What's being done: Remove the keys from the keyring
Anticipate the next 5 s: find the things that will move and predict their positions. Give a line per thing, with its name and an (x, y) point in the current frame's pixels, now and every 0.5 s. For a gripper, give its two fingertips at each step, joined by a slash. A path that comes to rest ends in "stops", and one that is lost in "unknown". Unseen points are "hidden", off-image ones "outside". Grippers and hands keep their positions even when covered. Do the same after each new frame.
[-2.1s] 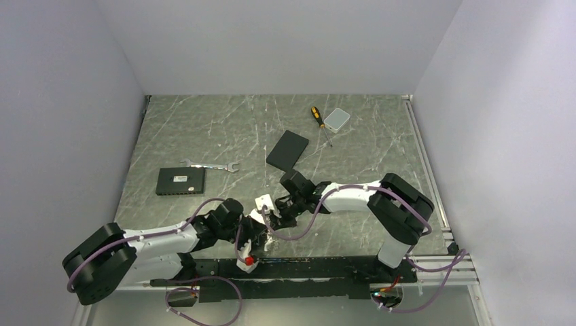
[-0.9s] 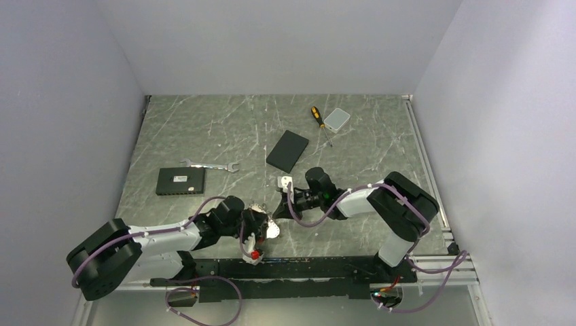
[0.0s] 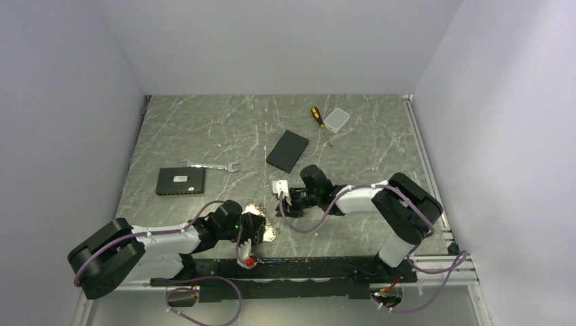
robot's right gripper: (276, 215)/(276, 210) (269, 220)/(266, 214) (273, 226)/(270, 220) (269, 225)/(267, 221) (270, 223)/(270, 223) (270, 221)/(270, 221) (271, 219)/(271, 218) (270, 214)/(270, 213) (270, 220)/(270, 219) (274, 217)/(273, 213) (275, 220)/(274, 214)

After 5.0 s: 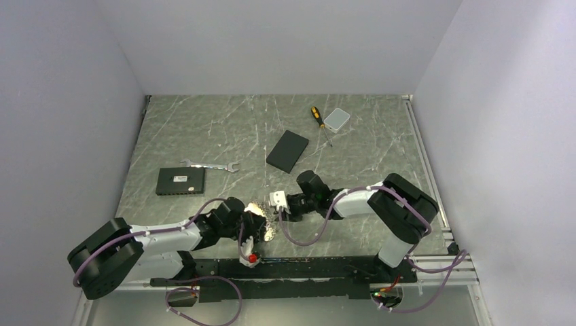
metal key holder with red handle and rings: (256, 223) (256, 223) (256, 223) (256, 223) (255, 223) (255, 222) (260, 217) (269, 206) (284, 186) (277, 186) (278, 182)
robot's left gripper: (264, 220)/(264, 220) (263, 222)/(263, 222) (261, 226)/(261, 226) (263, 226)/(263, 226) (264, 224)/(264, 224) (266, 221)/(266, 221) (270, 211)/(270, 211) (272, 197)/(272, 197) (276, 182)/(276, 182) (274, 182)/(274, 182) (277, 175)/(277, 175)
robot's right gripper: (275, 220)/(273, 214) (274, 223)/(273, 217) (273, 220)/(273, 215) (275, 218)/(274, 213) (276, 217)/(275, 212) (277, 215)/(277, 210) (281, 205)/(281, 200) (287, 188)/(287, 183) (288, 176)/(289, 172) (298, 172)/(299, 168) (296, 176)/(297, 172)

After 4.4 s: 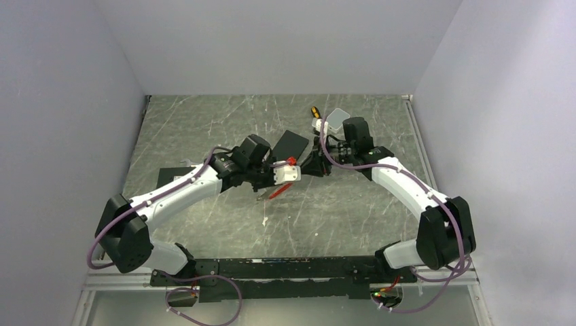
metal key holder with red handle and rings: (276, 186) (278, 182) (280, 178) (281, 178) (282, 178) (284, 175) stops
robot's left gripper: (274, 181)/(274, 181) (277, 176)/(277, 176) (278, 174)/(278, 174) (278, 173)/(278, 173) (278, 172)/(278, 172) (280, 170)/(280, 170) (279, 169)/(279, 169) (278, 169)/(278, 169) (281, 167)/(281, 167) stops
robot's right gripper: (298, 172)/(299, 168) (296, 175)/(297, 172) (290, 177)/(291, 173) (288, 172)/(289, 167) (294, 165)/(296, 160) (290, 174)/(291, 169) (288, 172)/(289, 166) (286, 172)/(288, 165) (287, 170)/(288, 164) stops

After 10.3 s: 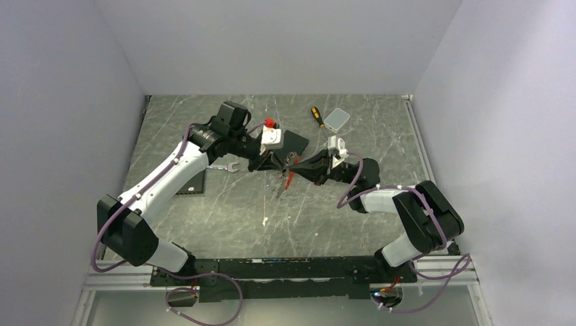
robot's left gripper: (283, 166)/(283, 168) (285, 169)/(285, 171) (286, 172)/(286, 173) (285, 175)/(285, 175) (285, 172)/(285, 172) (282, 180)/(282, 180) (285, 179)/(285, 179) (284, 178)/(284, 178) (286, 179)/(286, 179) (286, 180)/(286, 180) (280, 169)/(281, 172)
robot's right gripper: (289, 167)/(289, 166) (289, 168)/(289, 168) (289, 168)/(289, 168) (287, 172)/(288, 167) (289, 170)/(289, 165) (294, 179)/(294, 172) (286, 182)/(287, 175) (288, 179)/(289, 171) (288, 178)/(289, 172) (288, 176)/(288, 175) (288, 168)/(288, 168)

